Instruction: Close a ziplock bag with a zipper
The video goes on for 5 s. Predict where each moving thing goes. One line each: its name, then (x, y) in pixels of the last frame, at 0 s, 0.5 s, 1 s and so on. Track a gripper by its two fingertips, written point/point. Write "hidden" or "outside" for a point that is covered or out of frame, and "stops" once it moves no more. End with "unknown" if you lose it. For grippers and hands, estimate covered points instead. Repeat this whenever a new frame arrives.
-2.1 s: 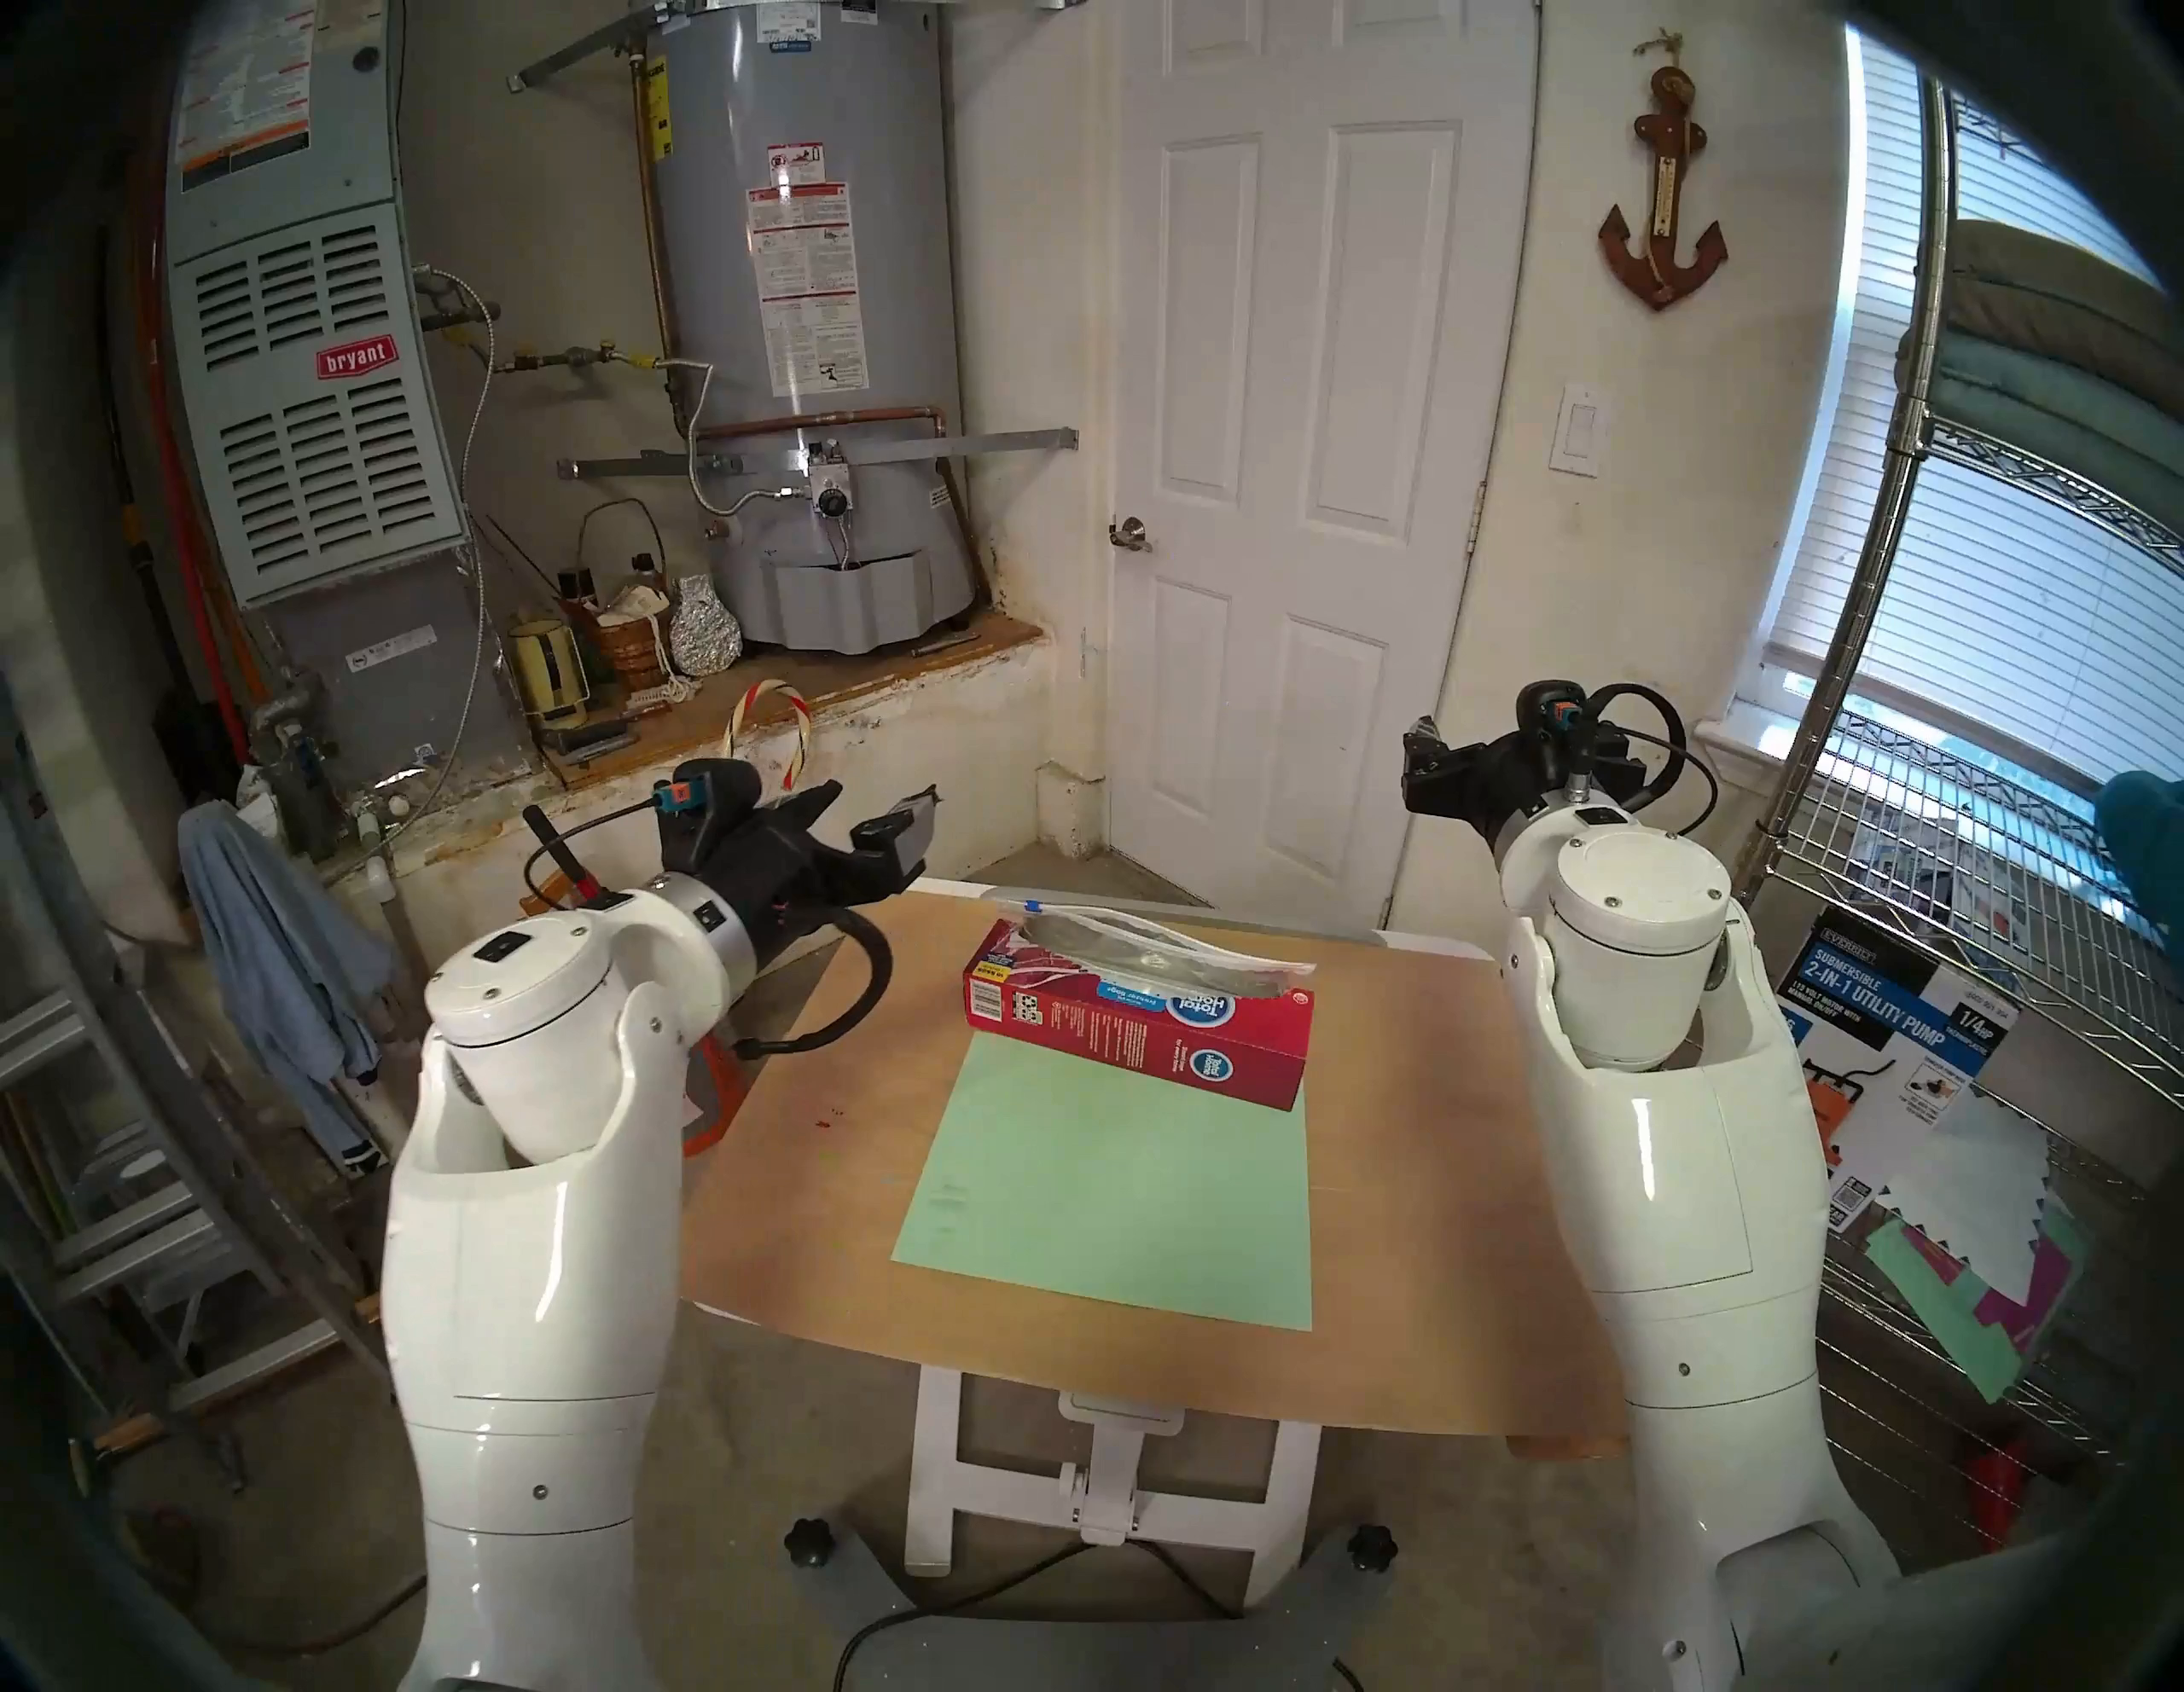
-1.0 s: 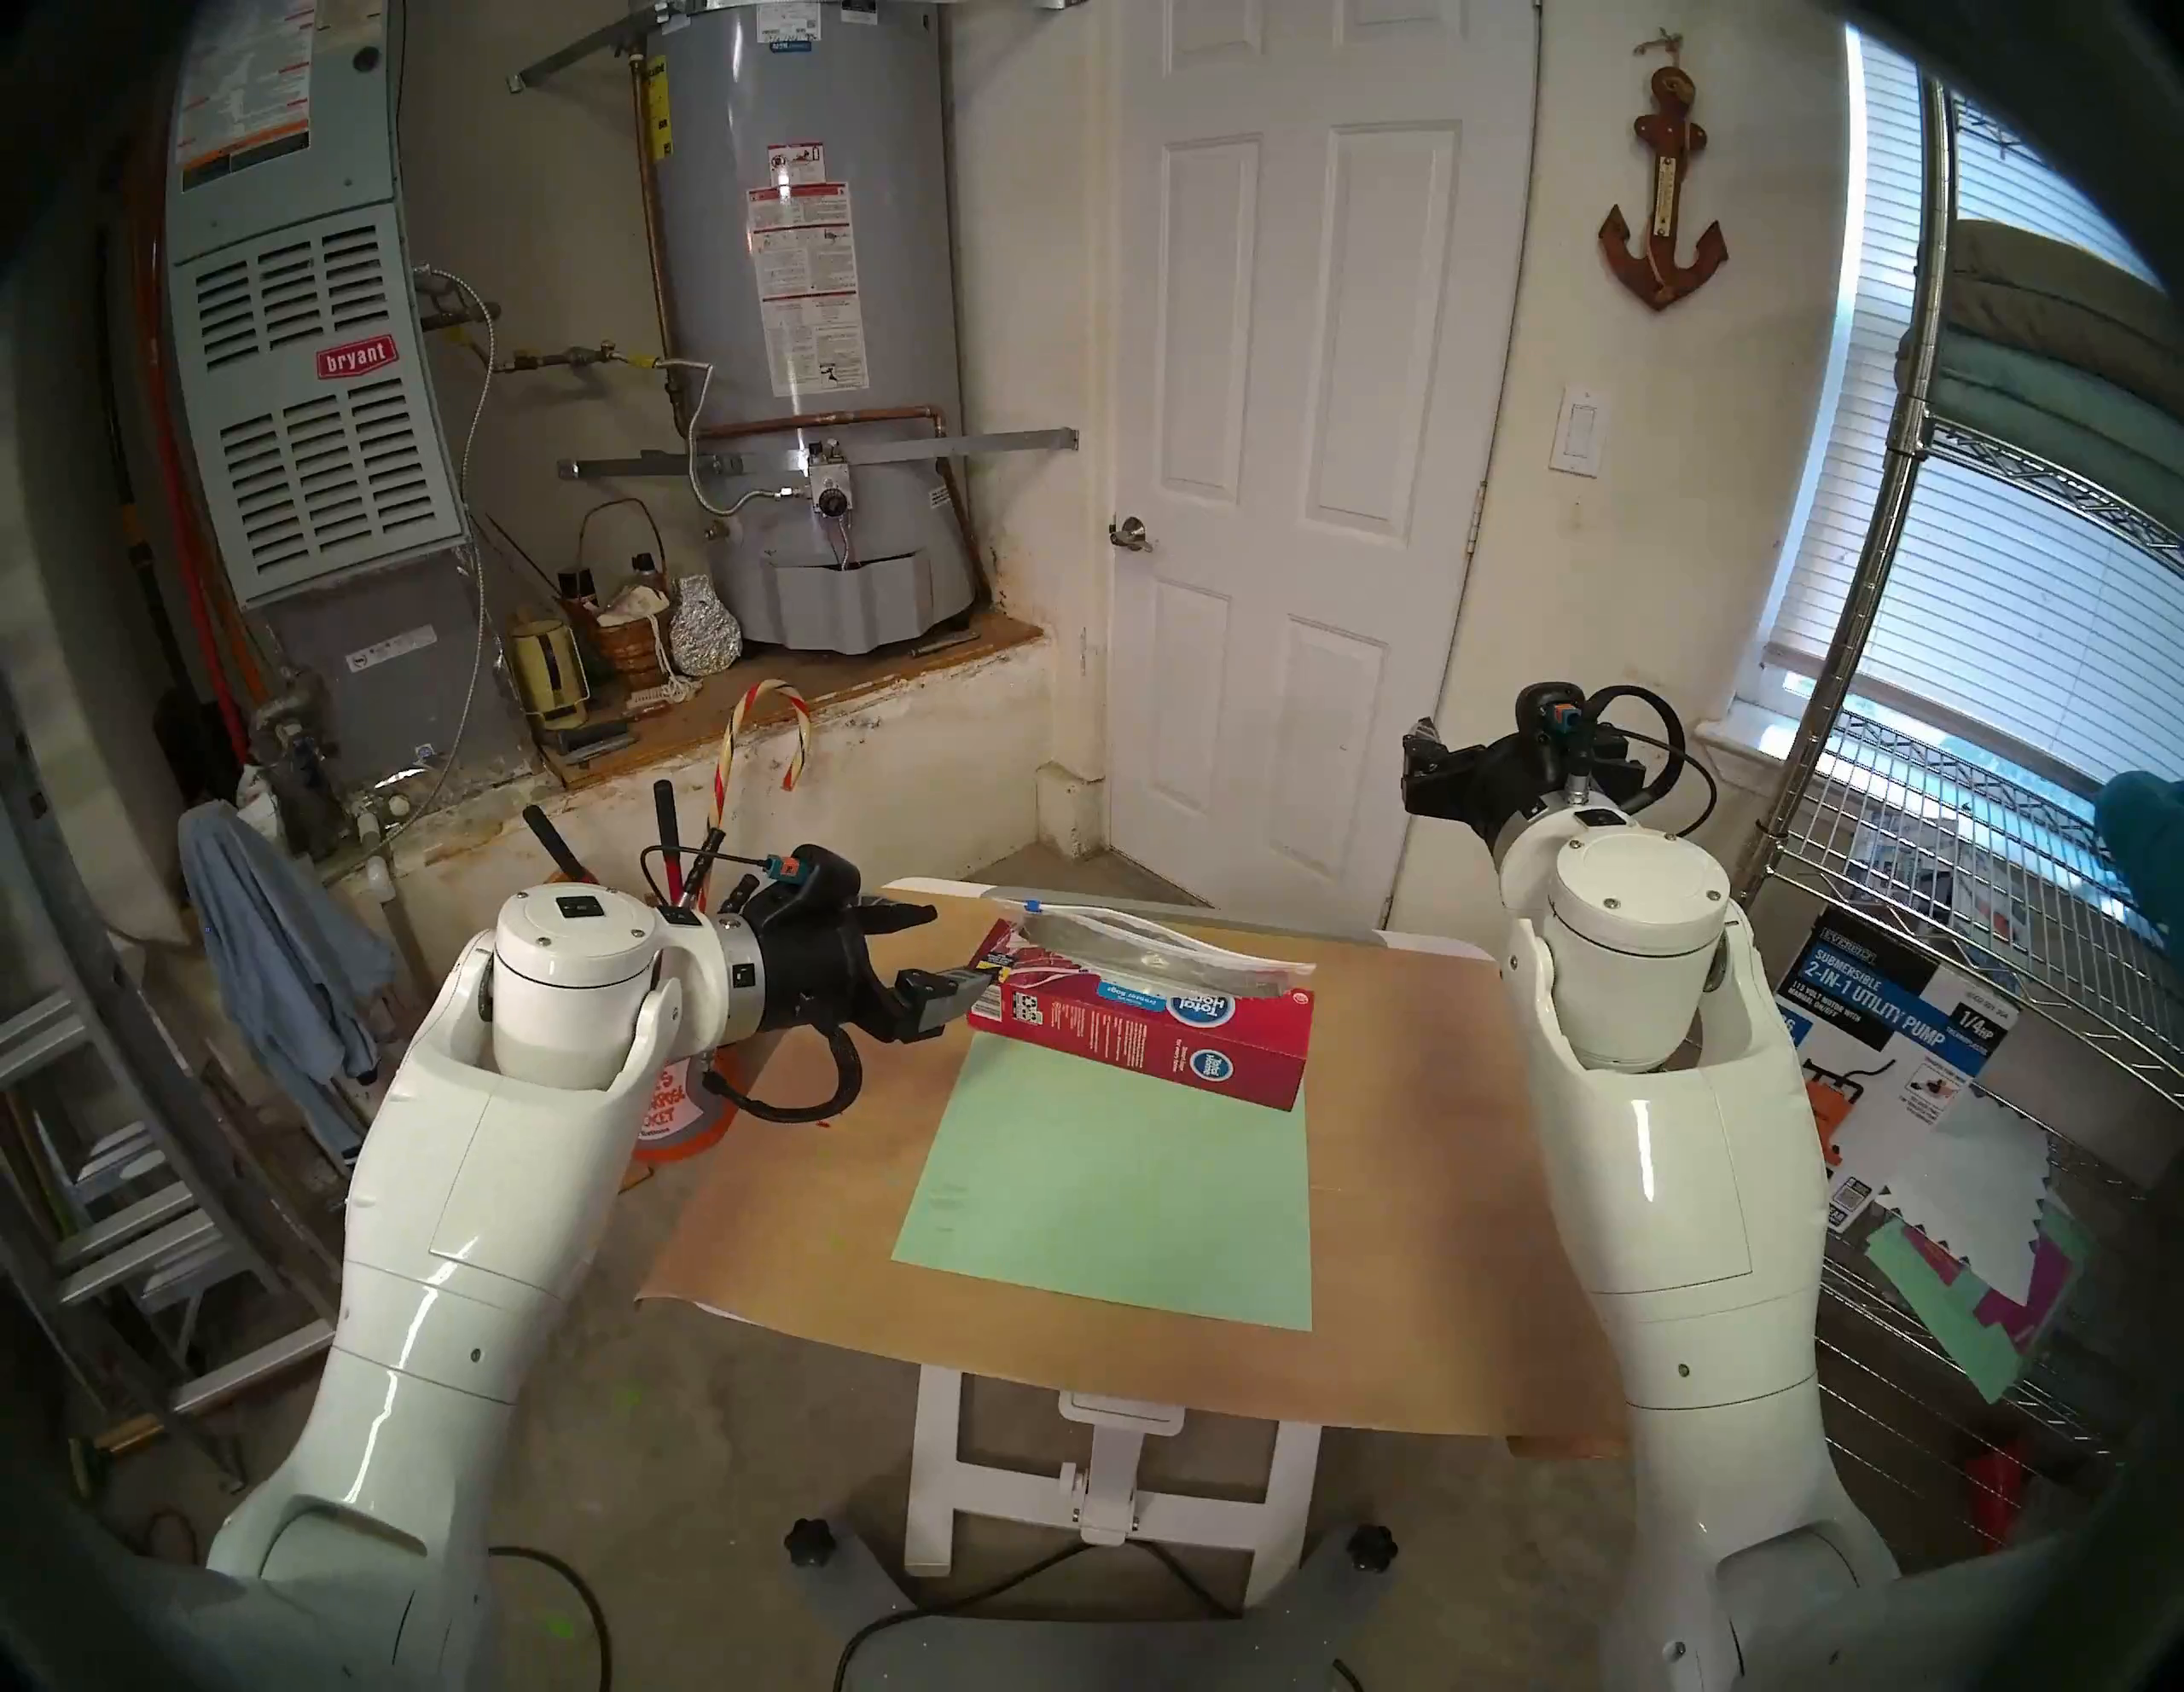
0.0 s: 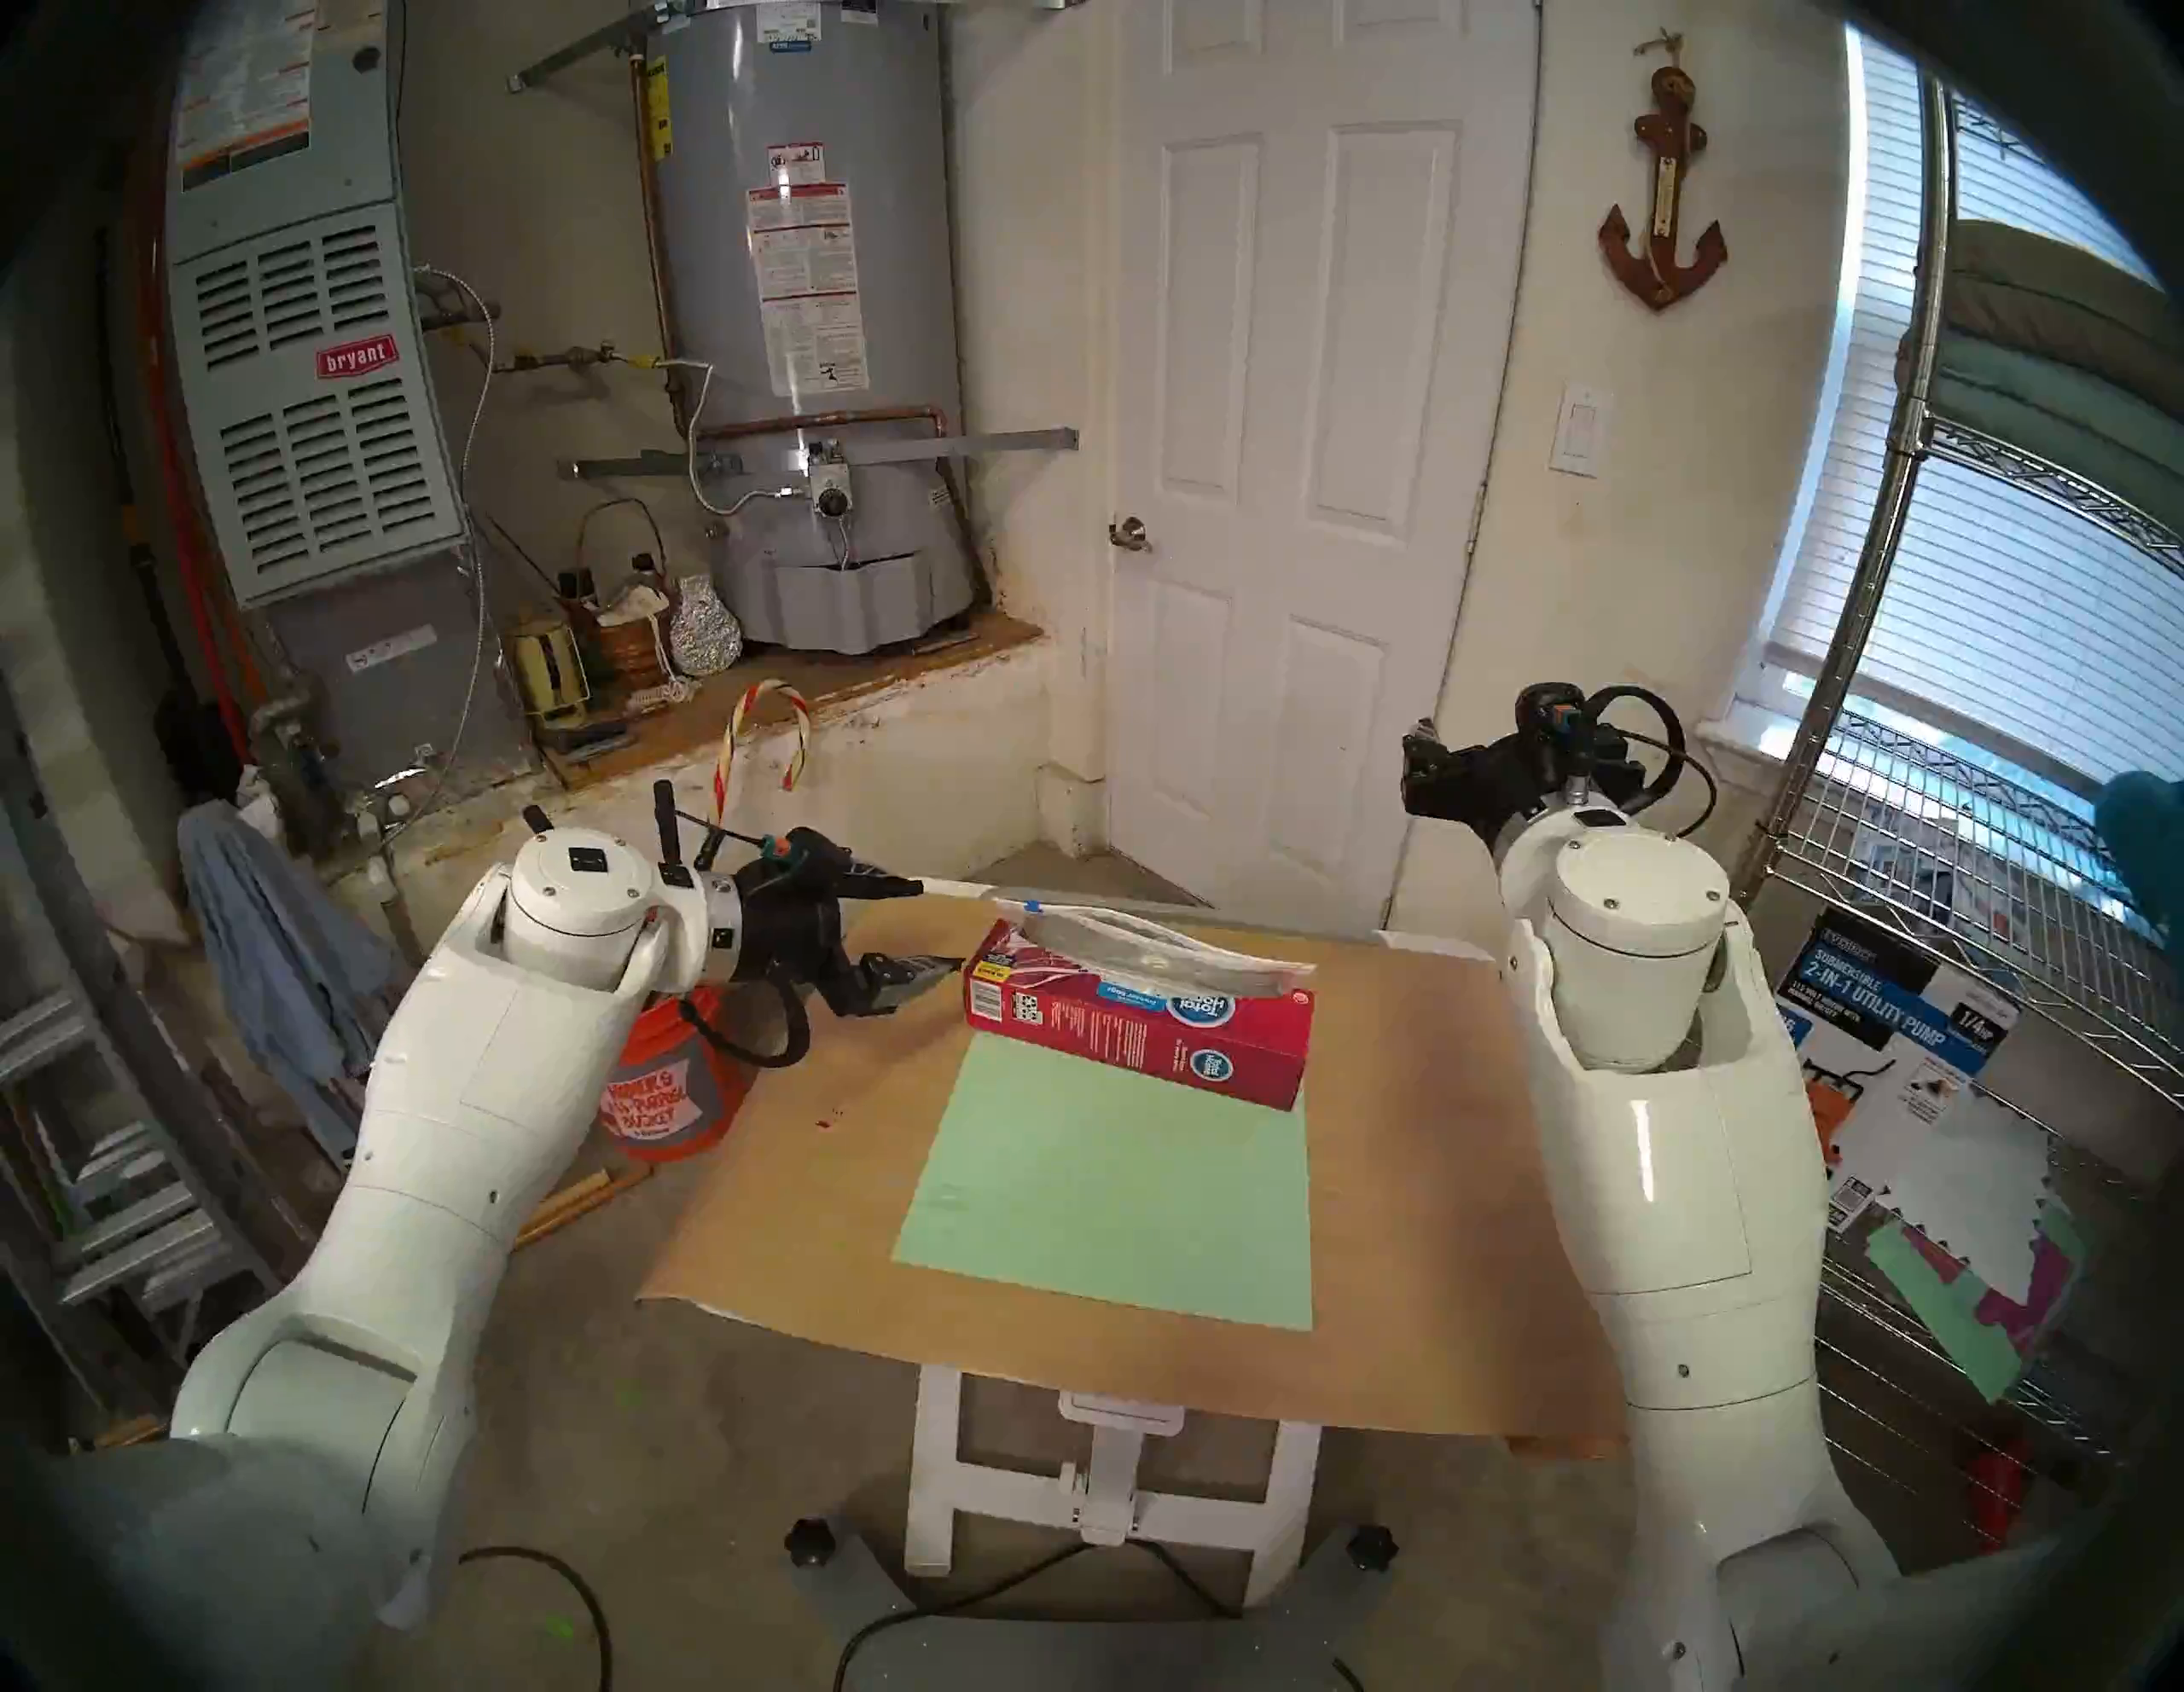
robot's left gripper: (913, 888)/(952, 957) (945, 883)/(983, 948) (970, 866)/(1007, 928) (1002, 872)/(1032, 932) (1013, 891)/(1022, 917) (1021, 899)/(1022, 901) (1022, 918)/(1022, 920) (1011, 933)/(1012, 935) (1009, 922)/(1009, 924) (1002, 937)/(1002, 939) (998, 938)/(999, 940)
robot's right gripper: (1537, 711)/(1428, 718) (1537, 711)/(1428, 718) (1536, 711)/(1428, 719) (1536, 711)/(1428, 719) (1536, 711)/(1428, 719) (1535, 711)/(1426, 719) (1342, 689)/(1244, 720) (1103, 776)/(1024, 848) (974, 869)/(921, 976) (1022, 872)/(978, 969) (1025, 885)/(977, 970)

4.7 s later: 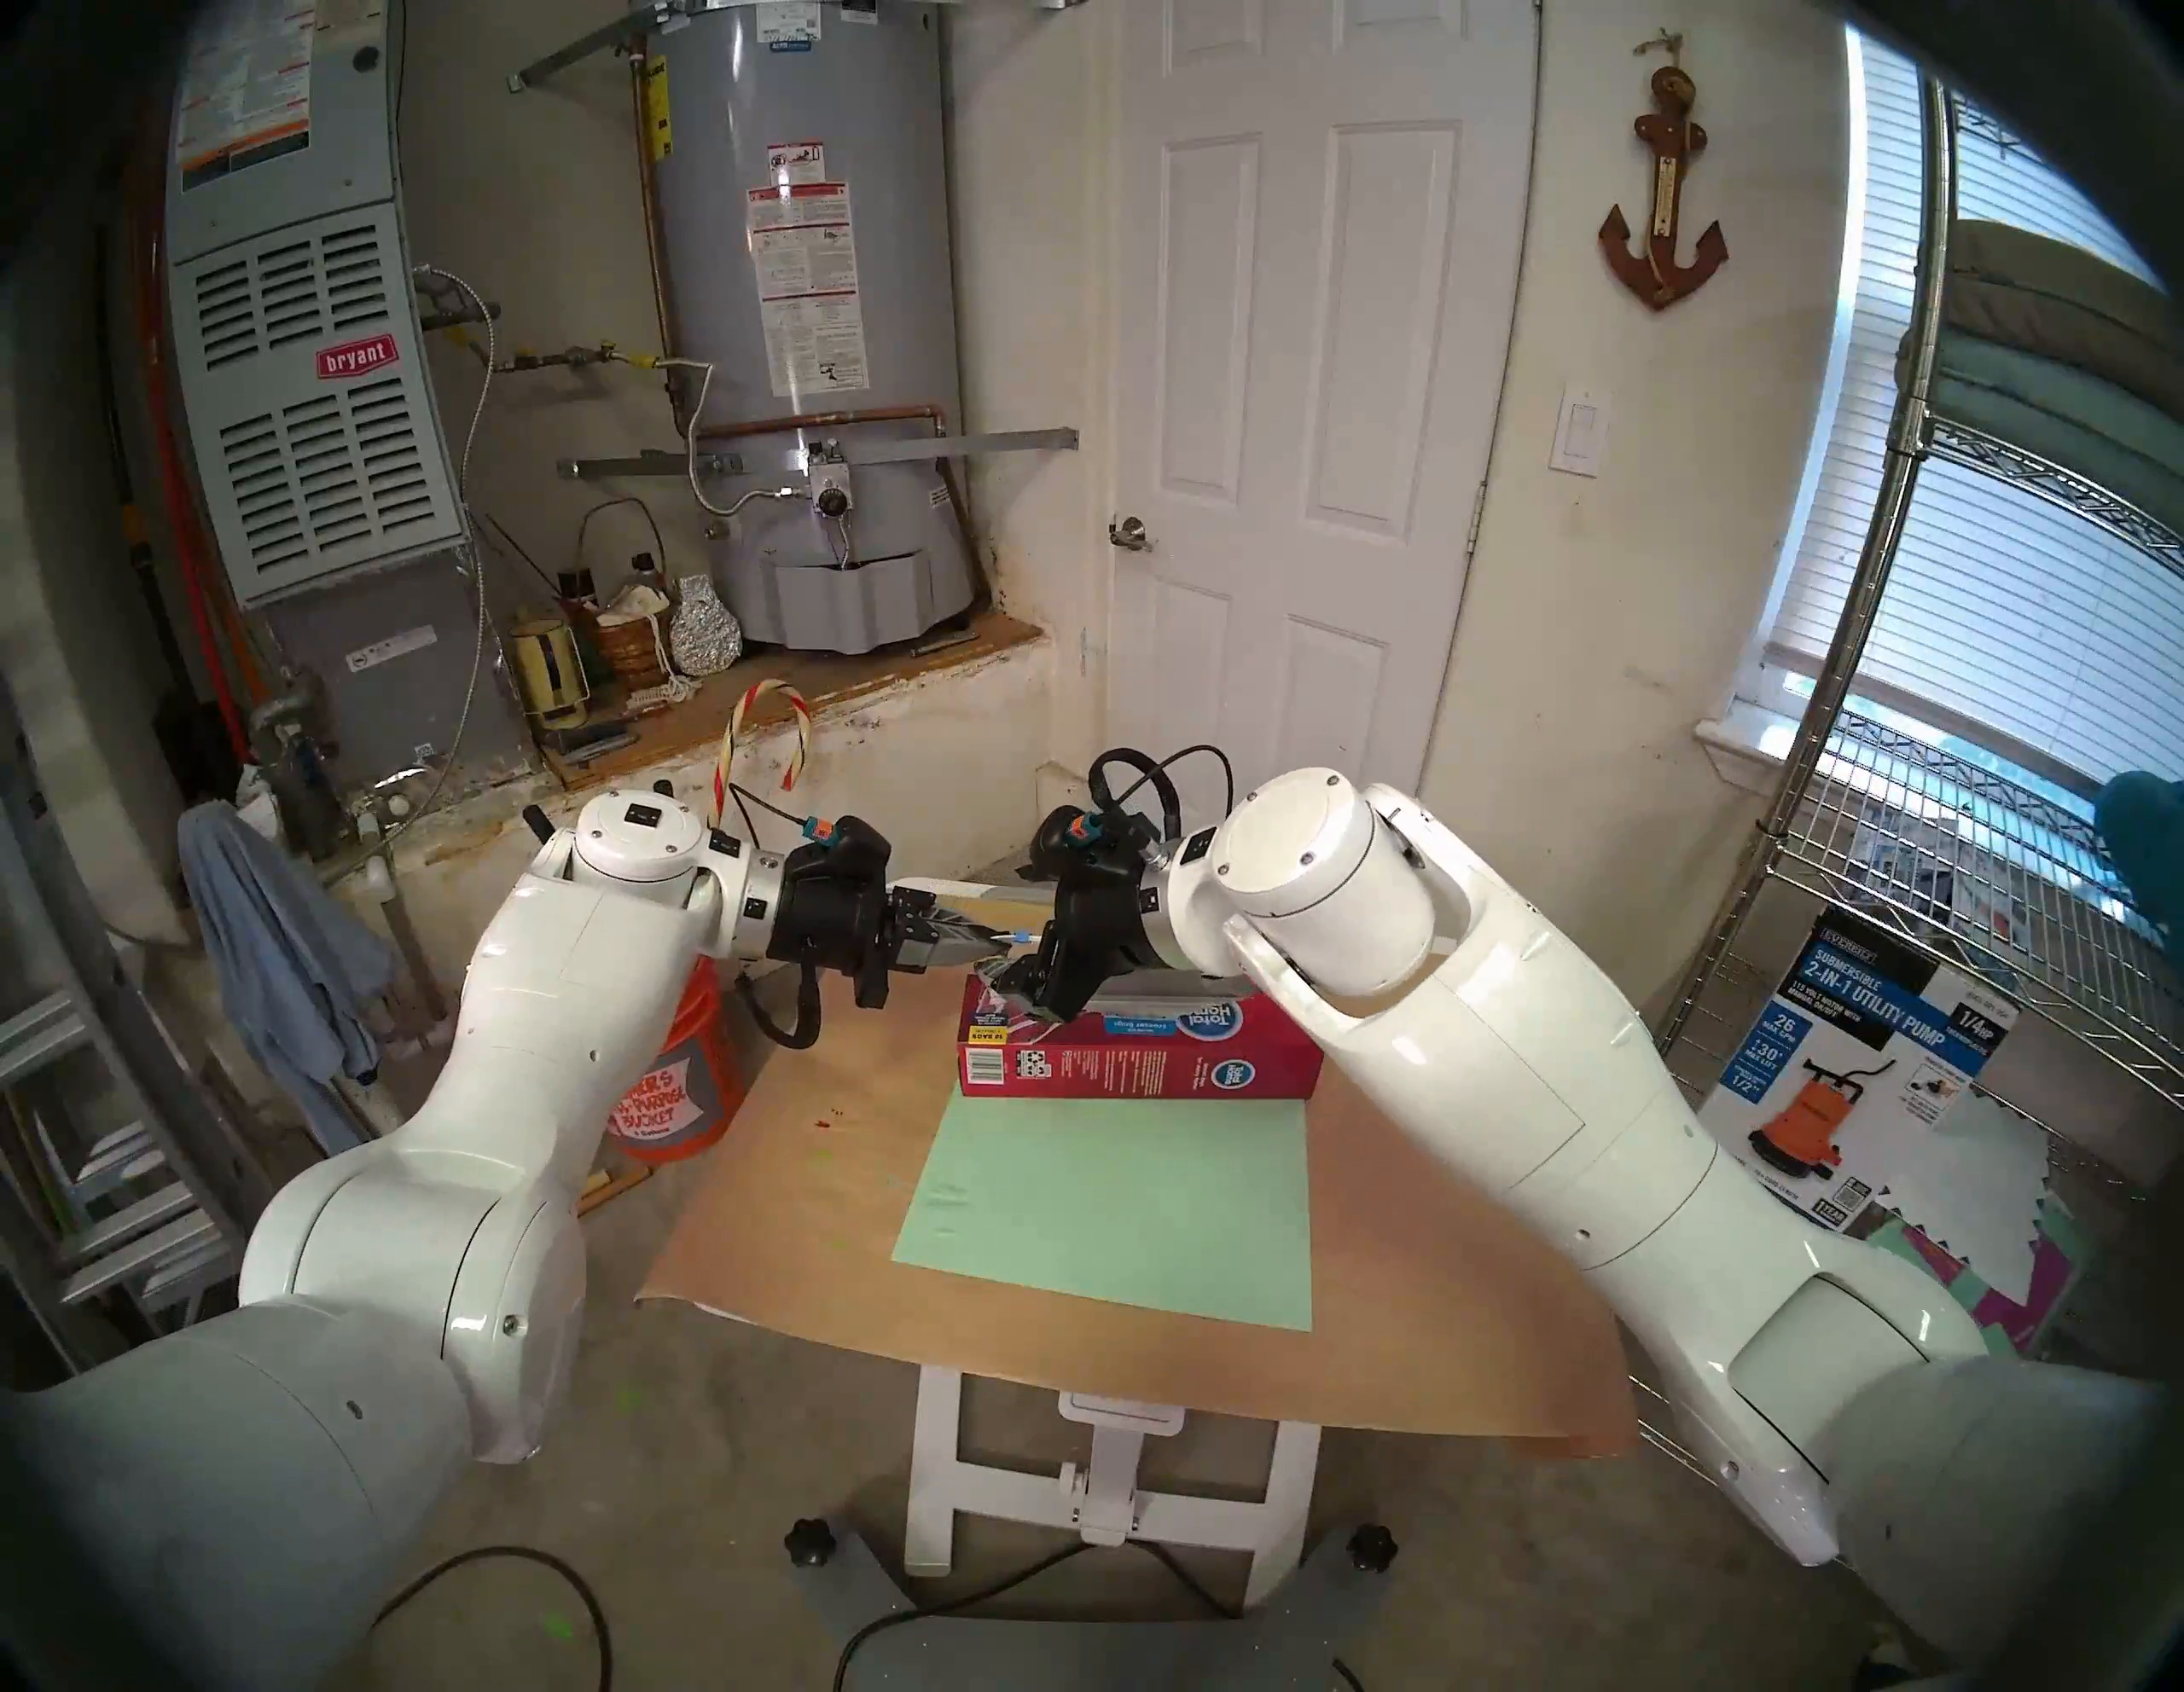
robot's right gripper: (1027, 874)/(980, 964) (1026, 894)/(983, 979) (1022, 902)/(985, 987) (1015, 897)/(989, 956) (1016, 904)/(994, 956) (1007, 911)/(993, 945) (1007, 915)/(996, 942) (1002, 924)/(1001, 928) (1014, 930)/(1013, 933) (1043, 937)/(1041, 940) (1075, 935)/(1073, 938)

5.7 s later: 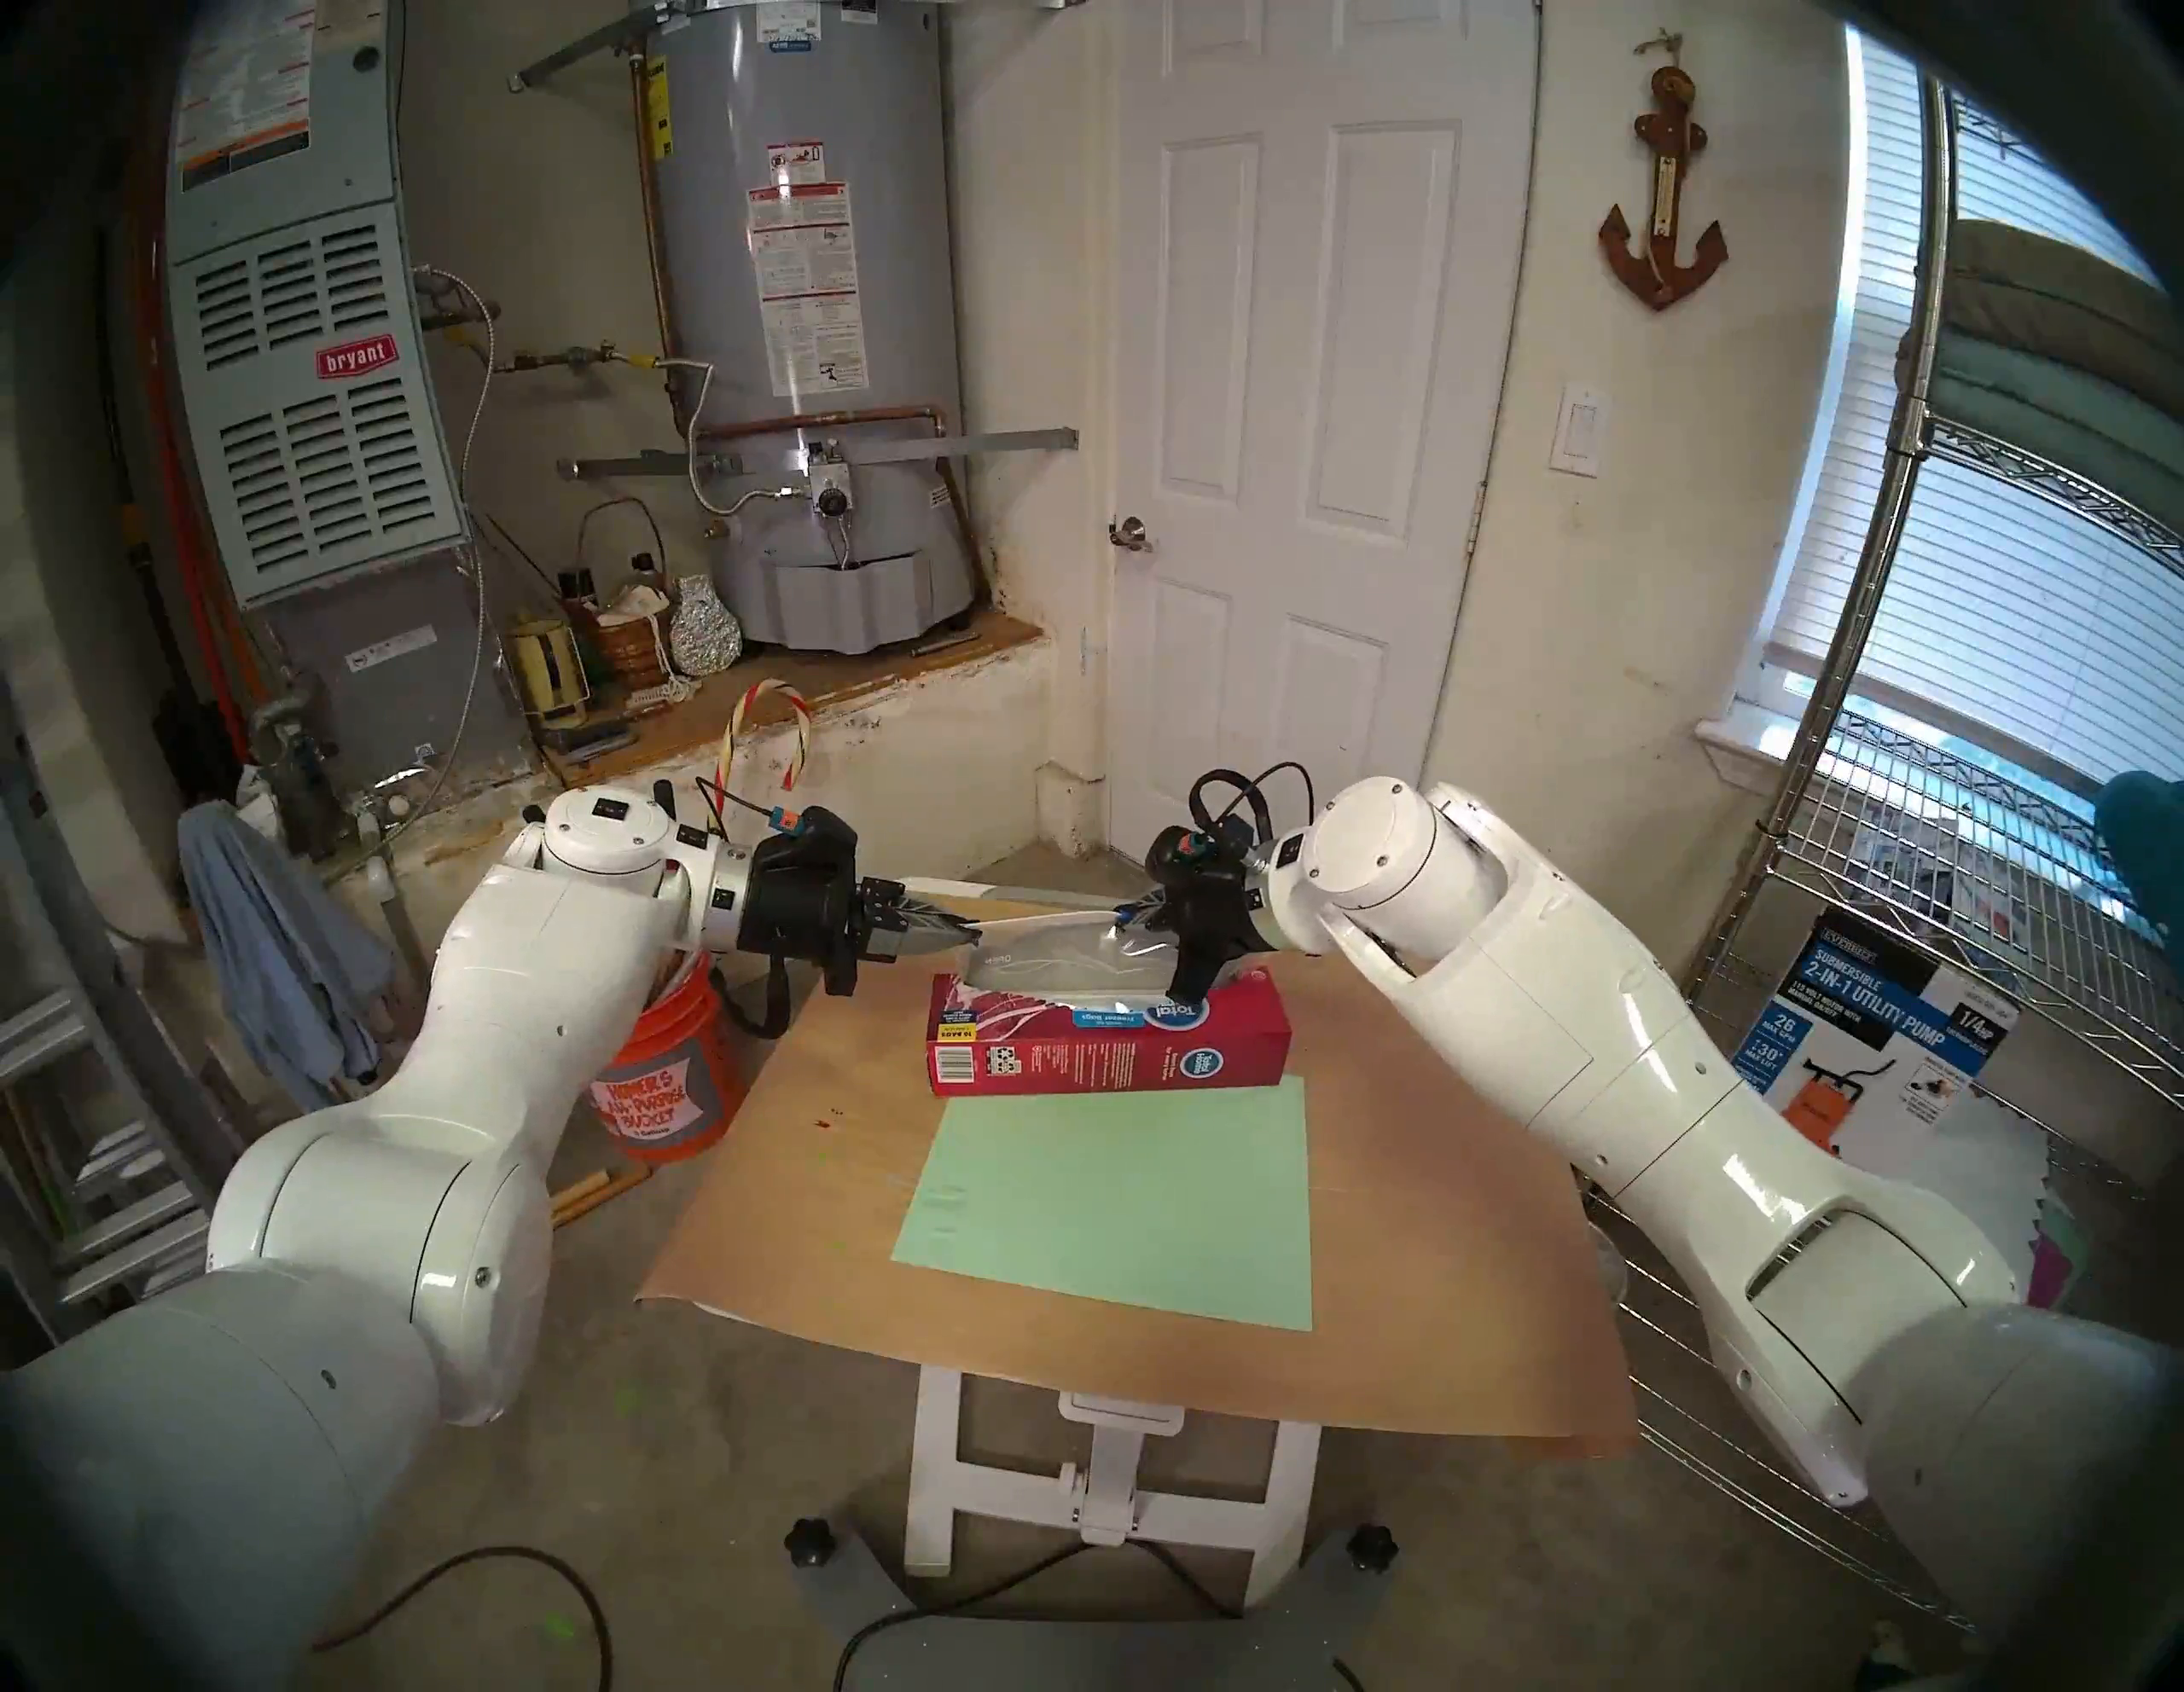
clear ziplock bag: (1099, 959) (1095, 955) (1092, 955) (1099, 953) (1119, 956) (1159, 961) (1181, 959) stops
red cardboard box: (1109, 1030) (1102, 1027) (1099, 1023) (1104, 1021) (1120, 1024) (1157, 1033) stops
robot's left gripper: (970, 929)/(970, 931) (961, 925)/(962, 927) (957, 916)/(958, 918) (957, 913)/(958, 915) (966, 914)/(966, 916) (964, 916)/(965, 918) (963, 910)/(963, 912) (973, 784)/(974, 786) (1011, 643)/(1013, 644) (979, 595)/(981, 595) (979, 590)/(982, 590)
robot's right gripper: (1122, 915)/(1121, 918) (1170, 916)/(1169, 919) (1209, 925)/(1208, 928) (1253, 937)/(1252, 940) (1282, 943)/(1281, 946) (1322, 952)/(1321, 955) (1356, 895)/(1315, 974) (1359, 773)/(1296, 831) (1383, 683)/(1304, 726) (1417, 677)/(1327, 707) (1476, 691)/(1377, 708)

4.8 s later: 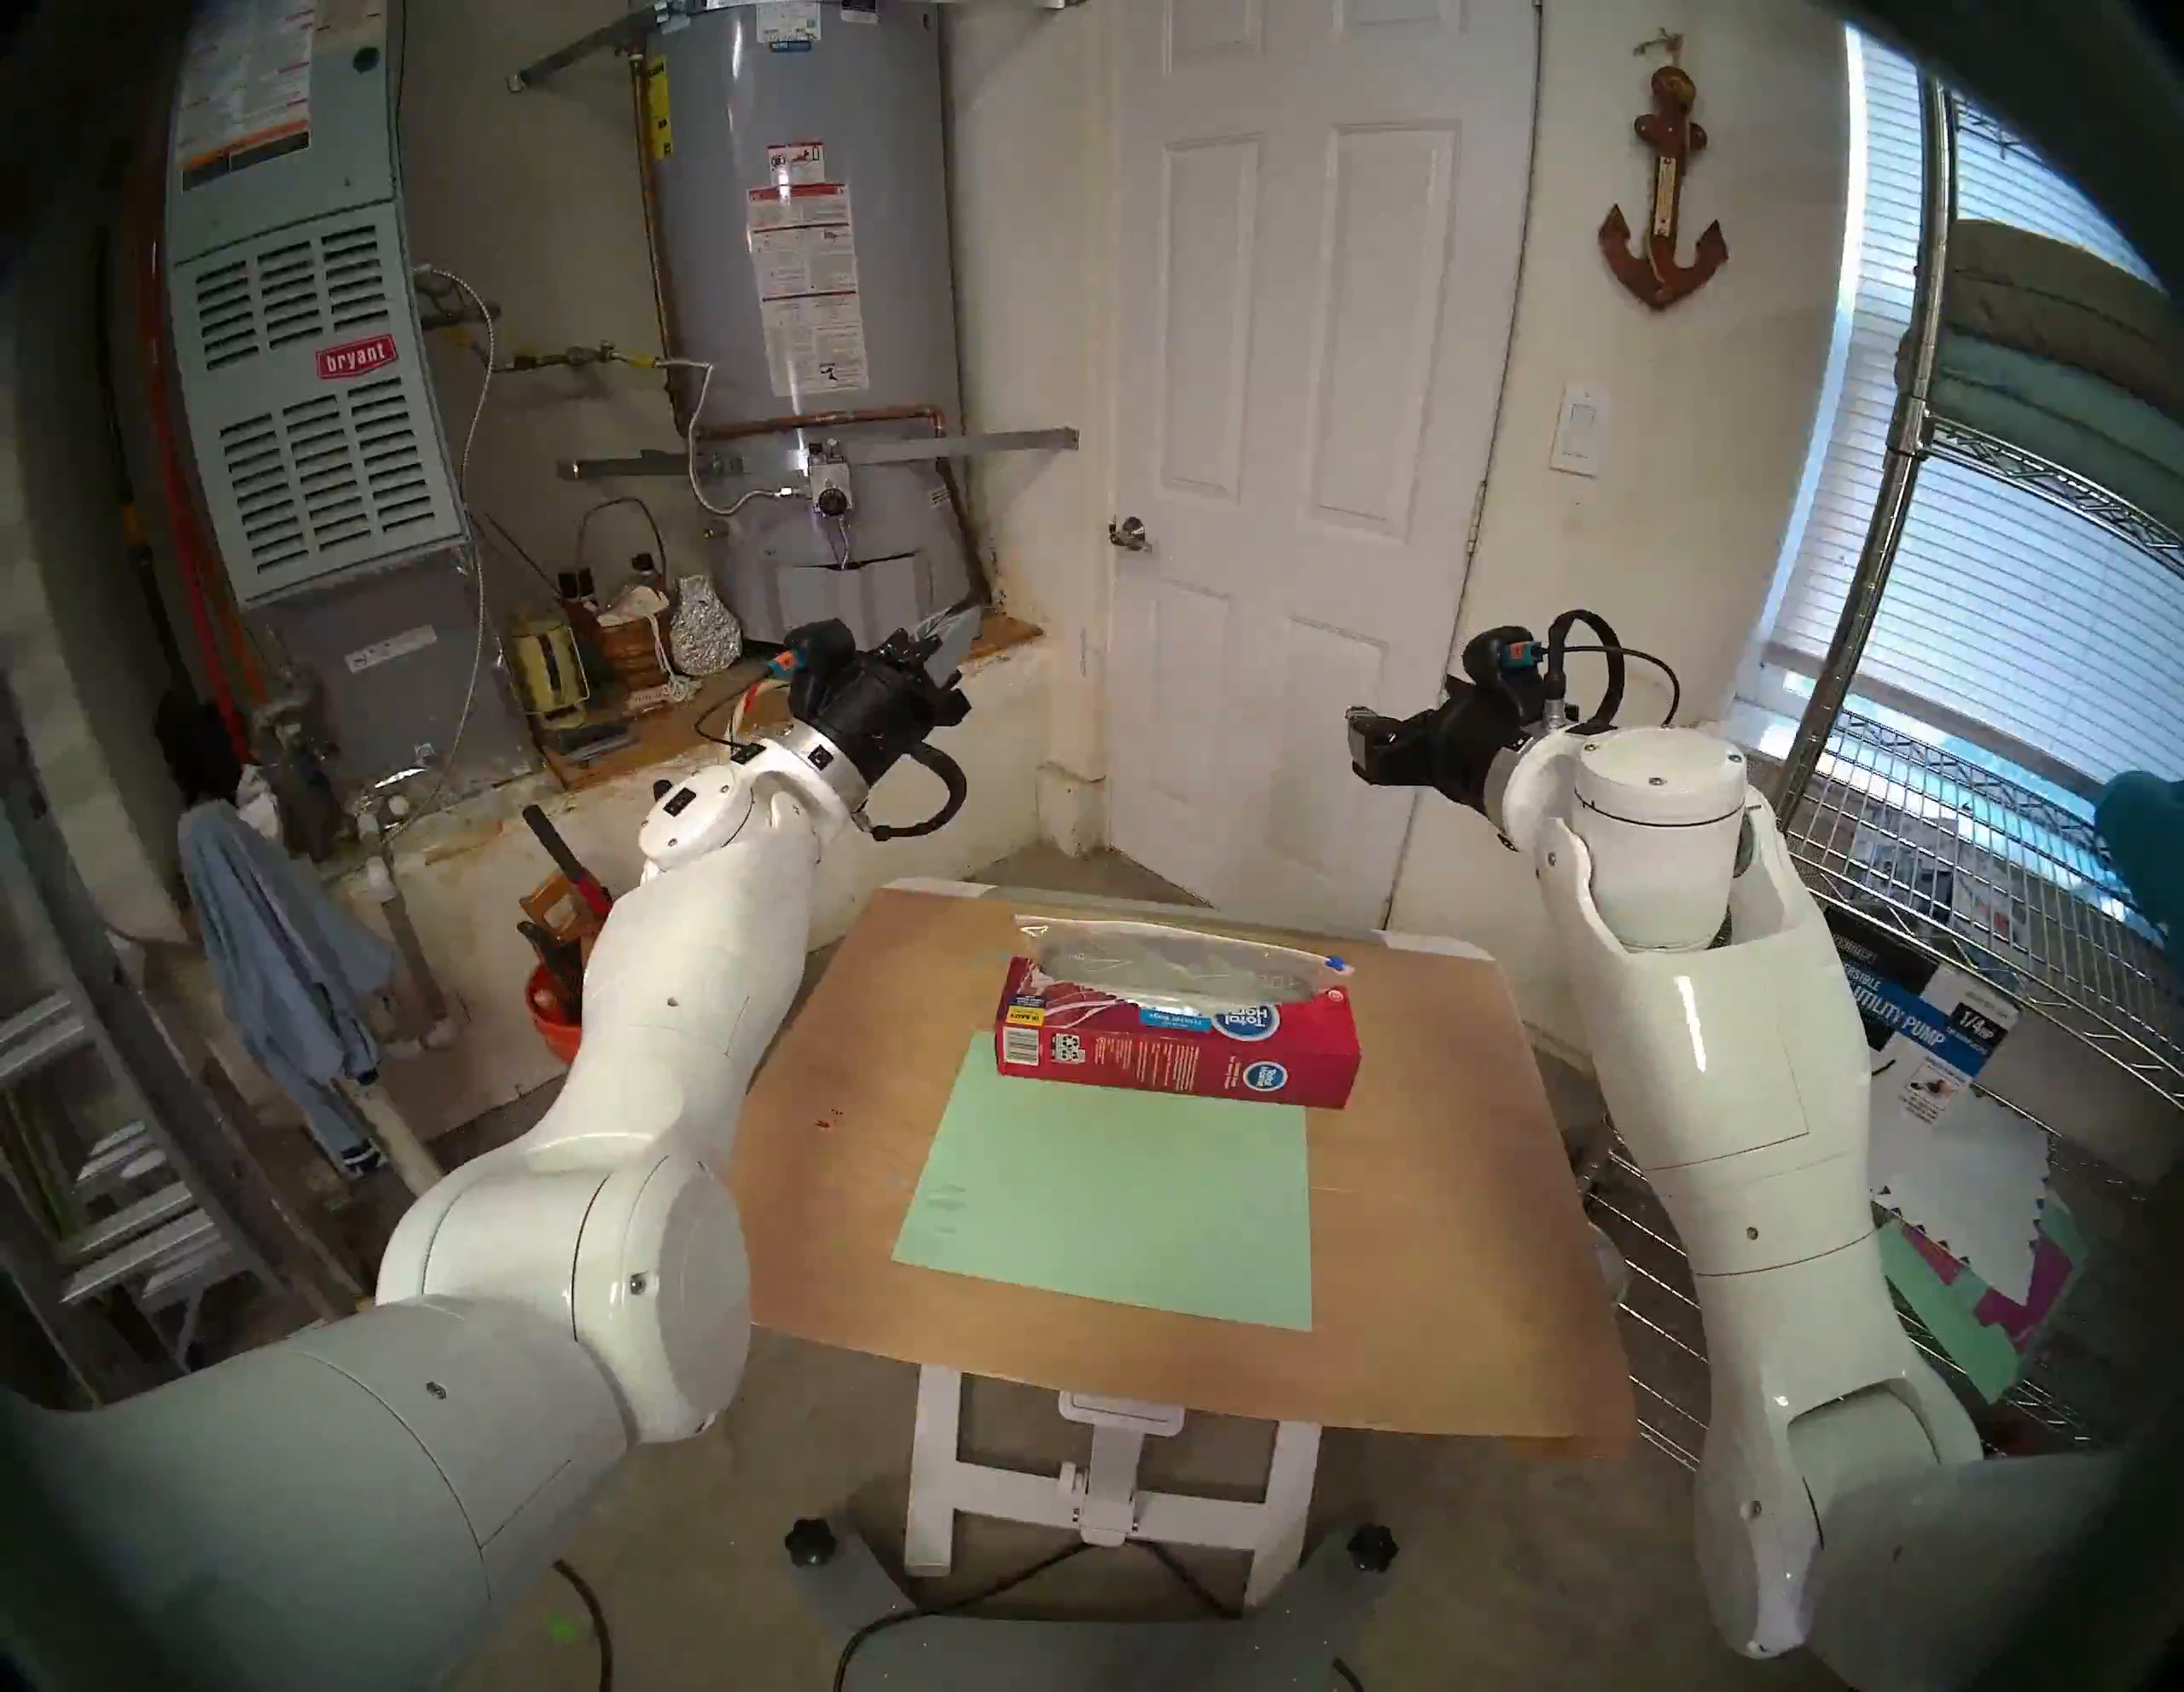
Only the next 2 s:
robot's left gripper: (975, 593)/(977, 594) (991, 585)/(998, 585) (980, 621)/(1002, 619) (935, 642)/(1022, 637) (920, 662)/(1011, 654)
robot's right gripper: (1446, 683)/(1351, 706) (1524, 699)/(1420, 706) (1578, 703)/(1468, 693) (1589, 696)/(1478, 676) (1595, 695)/(1484, 671)

